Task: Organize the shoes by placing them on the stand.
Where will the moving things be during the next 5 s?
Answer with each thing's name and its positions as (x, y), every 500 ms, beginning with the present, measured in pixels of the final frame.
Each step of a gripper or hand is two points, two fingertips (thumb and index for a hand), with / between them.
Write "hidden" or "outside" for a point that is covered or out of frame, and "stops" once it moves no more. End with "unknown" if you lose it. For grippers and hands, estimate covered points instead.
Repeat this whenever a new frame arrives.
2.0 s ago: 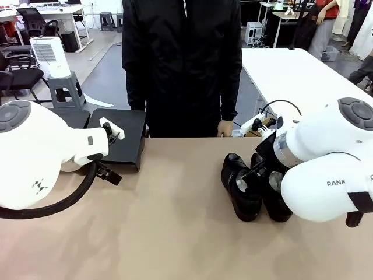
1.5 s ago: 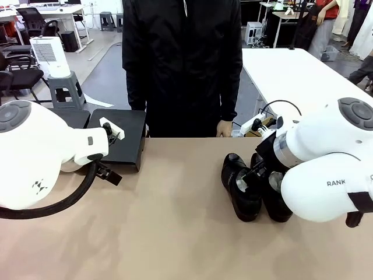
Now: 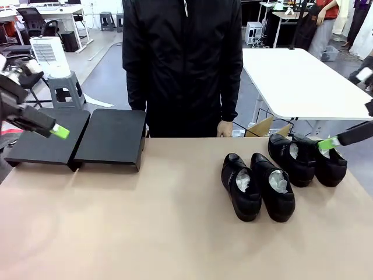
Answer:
black leather shoe: (241, 187) (241, 187) (241, 187) (241, 187) (241, 187) (232, 156) (221, 116) (213, 106) (205, 97) (200, 92) (200, 92)
wooden shoe brush: hidden hidden hidden hidden hidden hidden hidden hidden (181, 87) (192, 79) (192, 80)
hand on the left: (147, 134)/(143, 139) (147, 134)/(143, 139) (147, 134)/(143, 139) (147, 134)/(143, 139) (143, 133)/(139, 139) (133, 130)/(129, 137) (121, 128)/(117, 136) (134, 118)/(132, 127) (179, 81)/(187, 85) (188, 73)/(202, 68) (188, 74)/(202, 70)
hand on the right: (218, 137)/(225, 141) (218, 137)/(225, 141) (214, 137)/(223, 139) (216, 139)/(243, 149) (219, 168)/(250, 167) (212, 146)/(240, 140) (200, 112)/(221, 102) (195, 103)/(214, 92) (200, 87)/(211, 93) (212, 77)/(208, 105) (213, 77)/(208, 105)
robot's left gripper: (66, 136)/(51, 135) (47, 128)/(33, 132) (49, 129)/(35, 133) stops
robot's right gripper: (329, 143)/(321, 146) (354, 144)/(347, 144) (352, 142)/(345, 142) (354, 143)/(347, 143) (354, 143)/(347, 143) (352, 123)/(340, 124) (333, 108)/(313, 113) (337, 106)/(317, 110) (334, 101)/(314, 109) (321, 127)/(303, 135) (322, 144)/(304, 151)

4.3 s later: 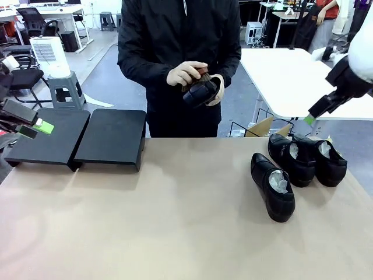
black leather shoe: (202, 92) (197, 92) (204, 92) (199, 89) (199, 87) (200, 83) (207, 72) (205, 76) (202, 79) (200, 83) (202, 87)
black leather shoe: (292, 160) (292, 160) (292, 160) (292, 160) (292, 160) (292, 160) (292, 158) (295, 150) (298, 143) (302, 135) (313, 127)
wooden shoe brush: (196, 77) (187, 81) (200, 78) (185, 82) (185, 83) (186, 81) (192, 64) (193, 65) (194, 65) (193, 68) (188, 76)
hand on the left: (192, 71)/(207, 65) (182, 75)/(195, 71) (198, 72)/(212, 68) (178, 75)/(190, 71) (178, 78)/(188, 75) (181, 75)/(189, 75) (192, 57)/(196, 63) (191, 58)/(198, 60) (191, 59)/(201, 58) (189, 62)/(201, 59) (186, 69)/(195, 72)
hand on the right: (210, 76)/(209, 104) (214, 78)/(207, 105) (211, 76)/(209, 105) (196, 77)/(203, 101) (198, 76)/(202, 101) (204, 74)/(201, 97) (222, 70)/(203, 85) (221, 70)/(204, 90) (219, 71)/(205, 94) (217, 72)/(208, 97) (217, 77)/(216, 94)
robot's right gripper: (326, 115)/(307, 123) (321, 140)/(303, 147) (317, 146)/(300, 151) (312, 146)/(296, 149) (316, 152)/(299, 154) (313, 158)/(297, 160) (312, 160)/(296, 162) (305, 161)/(301, 162) (304, 162)/(303, 162) (321, 129)/(320, 129) (325, 129)/(324, 130)

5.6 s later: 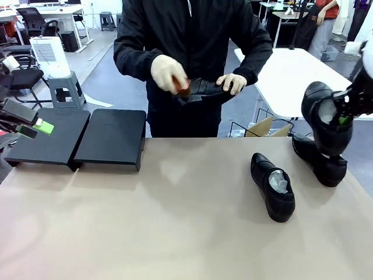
black leather shoe: (205, 92) (203, 97) (203, 97) (197, 95) (193, 91) (202, 87) (212, 84) (220, 83) (218, 87) (220, 90) (218, 92)
black leather shoe: (327, 118) (311, 137) (300, 152) (261, 191) (219, 227) (209, 233) (204, 234) stops
wooden shoe brush: (182, 86) (200, 85) (196, 91) (180, 87) (169, 84) (182, 78) (197, 70) (207, 65) (204, 69) (209, 75) (211, 77)
hand on the left: (182, 78)/(187, 87) (200, 76)/(209, 84) (198, 83)/(206, 92) (181, 78)/(186, 94) (168, 73)/(171, 95) (179, 68)/(185, 81) (193, 62)/(202, 64) (202, 58)/(214, 54) (202, 61)/(216, 58) (207, 68)/(221, 66) (210, 69)/(224, 69)
hand on the right: (217, 83)/(226, 90) (214, 86)/(222, 91) (215, 86)/(222, 91) (211, 82)/(217, 94) (202, 75)/(205, 98) (208, 71)/(200, 93) (218, 69)/(199, 86) (226, 68)/(199, 80) (224, 72)/(198, 92) (221, 74)/(209, 104) (223, 75)/(211, 105)
robot's right gripper: (345, 122)/(344, 122) (335, 140)/(333, 140) (321, 159)/(320, 159) (283, 203)/(281, 203) (237, 240)/(235, 240) (220, 243)/(218, 243) (219, 244)/(215, 244) (228, 230)/(206, 228) (239, 230)/(204, 227) (238, 228)/(203, 225) (250, 209)/(215, 204)

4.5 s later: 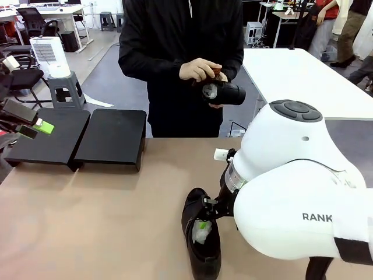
black leather shoe: (220, 90) (218, 92) (219, 93) (221, 91) (219, 89) (219, 84) (222, 81) (227, 83) (233, 86) (231, 92) (219, 94)
wooden shoe brush: (209, 75) (211, 77) (210, 77) (209, 73) (208, 71) (207, 67) (209, 67) (209, 66) (208, 65) (207, 68) (209, 77)
hand on the left: (207, 68)/(221, 66) (210, 69)/(224, 69) (209, 69)/(223, 67) (208, 65)/(222, 63) (204, 63)/(216, 59) (205, 60)/(215, 56) (207, 60)/(210, 63) (208, 58)/(211, 62) (207, 56)/(213, 58) (205, 61)/(216, 60) (210, 69)/(224, 69)
hand on the right: (221, 74)/(209, 104) (223, 75)/(211, 105) (223, 75)/(210, 106) (222, 72)/(209, 102) (221, 69)/(202, 92) (219, 63)/(201, 83) (221, 64)/(203, 82) (220, 63)/(206, 85) (218, 62)/(208, 89) (219, 70)/(211, 97) (222, 76)/(209, 103)
robot's left gripper: (50, 131)/(36, 134) (50, 131)/(36, 134) (50, 131)/(36, 134) (74, 153)/(55, 157) (81, 171)/(56, 169) (123, 190)/(92, 183) (136, 198)/(102, 191) (222, 240)/(180, 220) (248, 242)/(211, 224) (260, 251)/(218, 240) (258, 252)/(217, 241)
robot's right gripper: (238, 228)/(203, 225) (250, 209)/(215, 204) (339, 172)/(302, 168) (347, 172)/(310, 167) stops

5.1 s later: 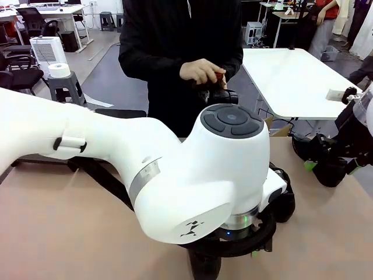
black leather shoe: (216, 94) (218, 97) (223, 88) (233, 83) (220, 79) (215, 80) (223, 104) (233, 156) (236, 182) (239, 188) (239, 188)
black leather shoe: (202, 235) (202, 235) (202, 235) (203, 235) (206, 235) (205, 233) (177, 217) (160, 204) (129, 171) (115, 146) (115, 149)
wooden shoe brush: (210, 79) (209, 74) (205, 74) (186, 68) (147, 76) (149, 83) (165, 85) (177, 94) (171, 93) (175, 93) (171, 92)
hand on the left: (211, 71)/(226, 71) (207, 67)/(220, 66) (205, 68)/(209, 71) (184, 60)/(189, 68) (147, 68)/(146, 79) (149, 75)/(147, 86) (164, 76)/(162, 88) (177, 85)/(176, 98) (171, 86)/(168, 100) (175, 86)/(173, 99) (171, 84)/(170, 97)
hand on the right: (223, 77)/(209, 104) (222, 77)/(203, 101) (221, 71)/(203, 92) (227, 66)/(207, 89) (213, 65)/(196, 86) (210, 66)/(193, 86) (222, 83)/(216, 107) (228, 137)/(248, 150) (232, 162)/(250, 176) (237, 167)/(252, 177) (215, 129)/(220, 131)
robot's left gripper: (255, 250)/(214, 241) (248, 242)/(210, 241) (247, 247)/(214, 248) (235, 248)/(221, 249) (226, 249)/(224, 249) (225, 246)/(224, 246) (188, 215)/(186, 216) (178, 215)/(177, 215) (143, 178)/(141, 178) (127, 154)/(125, 154) (127, 156)/(125, 156)
robot's right gripper: (345, 172)/(309, 167) (345, 172)/(309, 167) (345, 172)/(309, 167) (345, 172)/(309, 167) (345, 172)/(309, 167) (345, 172)/(309, 167) (345, 172)/(309, 167) (345, 172)/(309, 167) (345, 172)/(309, 167) (345, 172)/(309, 167) outside/(347, 166)

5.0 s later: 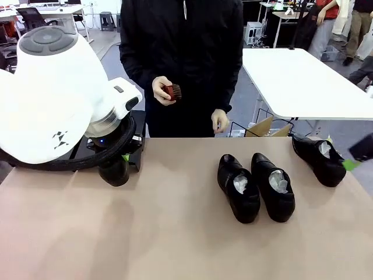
black leather shoe: (115, 149) (104, 137) (95, 123) (98, 128) (98, 126) (98, 126) (98, 128) stops
black leather shoe: (273, 187) (273, 187) (273, 187) (273, 187) (273, 187) (276, 178) (269, 149) (241, 111) (216, 81) (207, 78) (206, 79)
wooden shoe brush: (171, 92) (163, 93) (166, 94) (174, 91) (177, 91) (174, 91) (175, 92) (170, 90) (168, 86) (183, 70) (197, 65)
hand on the left: (171, 84)/(170, 97) (163, 85)/(164, 98) (164, 86)/(167, 100) (173, 84)/(176, 97) (177, 83)/(176, 97) (173, 83)/(171, 97) (174, 84)/(174, 98) (169, 82)/(171, 96) (167, 77)/(171, 88) (180, 61)/(186, 61) (195, 57)/(206, 54)
hand on the right: (215, 129)/(220, 131) (209, 130)/(212, 133) (209, 132)/(211, 135) (227, 130)/(235, 134) (250, 146)/(274, 149) (255, 167)/(287, 164) (249, 140)/(270, 139) (224, 102)/(232, 115) (205, 71)/(201, 95) (211, 68)/(200, 94) (219, 68)/(206, 96)
robot's left gripper: (127, 156)/(125, 156) (122, 153)/(121, 153) (103, 127)/(102, 127) (106, 139)/(105, 139) (103, 134)/(102, 134) (105, 135)/(104, 135) (105, 137)/(103, 137) (107, 138)/(96, 135) (111, 131)/(87, 127) stops
robot's right gripper: outside/(347, 166) outside/(354, 175) stops

